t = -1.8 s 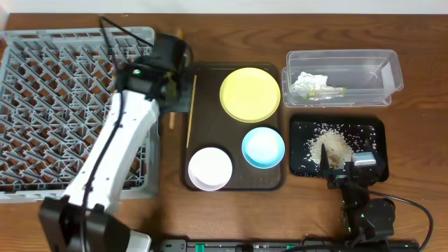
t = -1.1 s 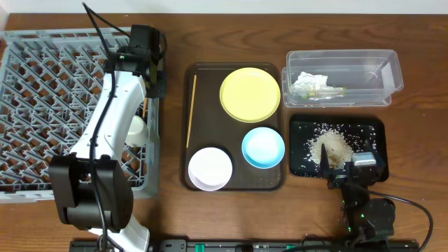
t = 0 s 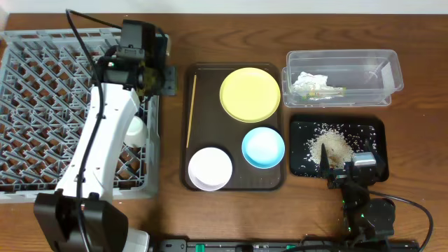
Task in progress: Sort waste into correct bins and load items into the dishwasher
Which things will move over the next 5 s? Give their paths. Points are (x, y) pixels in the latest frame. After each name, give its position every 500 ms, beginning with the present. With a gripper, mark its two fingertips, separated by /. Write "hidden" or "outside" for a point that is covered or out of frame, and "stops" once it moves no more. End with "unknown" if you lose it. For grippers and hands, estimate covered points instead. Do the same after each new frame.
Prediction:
wooden chopstick: (191, 111) (191, 111) (191, 109) (186, 105) (163, 94) (140, 83) hidden hidden (122, 102) stops
light blue bowl: (263, 148) (263, 148) (263, 148) (263, 148) (263, 148) (263, 148) (263, 148) (263, 148) (263, 148) (262, 149) (247, 142)
left gripper: (137, 64)/(160, 66) (184, 101)/(200, 103) (187, 100)/(197, 101) (185, 97)/(190, 98) (162, 86)/(168, 87) (140, 76)/(145, 77) (131, 74)/(143, 76) (132, 78)/(154, 80) (207, 108)/(225, 116) (227, 127)/(241, 134) (227, 129)/(235, 134)

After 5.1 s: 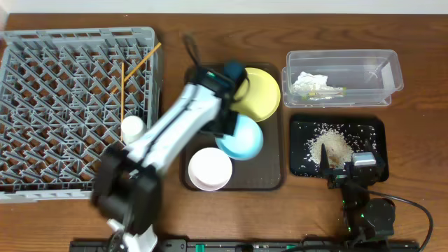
light blue bowl: (239, 137) (156, 109) (99, 88) (90, 82) (91, 84) (101, 86) (117, 92) (126, 97) stops
pale pink bowl: (210, 169) (210, 169) (210, 169) (210, 169) (210, 169) (210, 169) (210, 169) (210, 169) (211, 169) (204, 160) (149, 132)
left gripper: (221, 124)/(227, 128) (143, 106)/(149, 109) (88, 88)/(93, 91) (75, 78)/(80, 81) (75, 78)/(81, 80) (96, 79)/(101, 78) (128, 94)/(144, 98) (158, 121)/(181, 130) (181, 152)/(199, 158) (181, 153)/(190, 156) (131, 129)/(136, 131)

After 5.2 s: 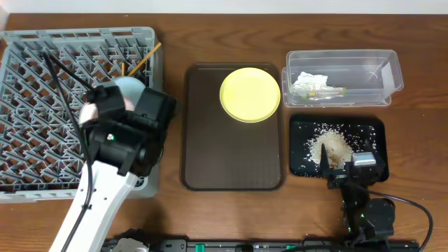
pale pink bowl: (106, 116) (49, 125) (46, 126) (54, 127) (62, 119) (66, 111) (64, 104) (63, 101) (60, 101) (74, 99) (88, 118)
left gripper: (91, 118)/(97, 119) (36, 133)/(43, 131) (34, 132)/(41, 129) (41, 132)/(47, 129) (47, 125)/(53, 122) (49, 115)/(54, 113) (47, 104)/(52, 103) (45, 101)/(51, 100) (43, 102)/(48, 100) (62, 96)/(68, 94) (85, 83)/(101, 99)

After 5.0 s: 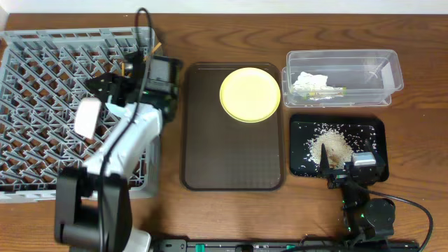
pale pink bowl: (88, 118) (94, 125) (94, 125) (94, 125) (94, 125) hidden hidden hidden (95, 126) hidden hidden
yellow plate: (250, 94) (250, 94) (250, 94) (248, 110) (156, 82) (74, 77) (50, 79) (58, 78) (67, 76) (72, 75) (76, 74)
left gripper: (85, 83)/(101, 99) (196, 97)/(218, 102) (218, 99)/(232, 103) (219, 108)/(225, 110) (140, 98)/(145, 100) (69, 92)/(75, 92) (46, 87)/(52, 87) (50, 83)/(56, 82) (54, 79)/(60, 77) (57, 75)/(70, 71) (73, 80)/(101, 77)

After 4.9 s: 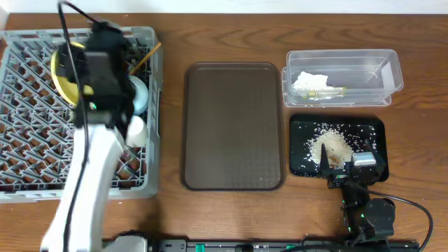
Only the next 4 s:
left gripper: (59, 71)/(80, 66) (132, 112)/(188, 120) (112, 133)/(171, 137) (119, 139)/(169, 140) (125, 144)/(167, 144) stops

